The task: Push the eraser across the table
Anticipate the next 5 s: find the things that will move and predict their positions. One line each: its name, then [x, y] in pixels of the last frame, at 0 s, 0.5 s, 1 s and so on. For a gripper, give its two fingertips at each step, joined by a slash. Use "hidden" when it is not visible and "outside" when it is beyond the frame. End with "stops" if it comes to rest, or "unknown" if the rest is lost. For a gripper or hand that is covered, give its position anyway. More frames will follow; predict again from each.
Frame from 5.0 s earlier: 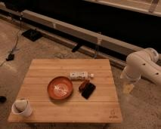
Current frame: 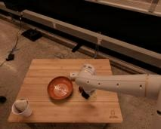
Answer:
robot's right gripper: [93, 98]/[85, 86] [92, 99]/[84, 87] [91, 100]/[83, 88] [89, 100]/[81, 89] [88, 100]/[80, 89] [87, 99]/[80, 88] [87, 99]/[79, 88] [86, 99]/[79, 88] [86, 98]/[79, 88] [86, 97]/[79, 87] [85, 95]/[79, 86]

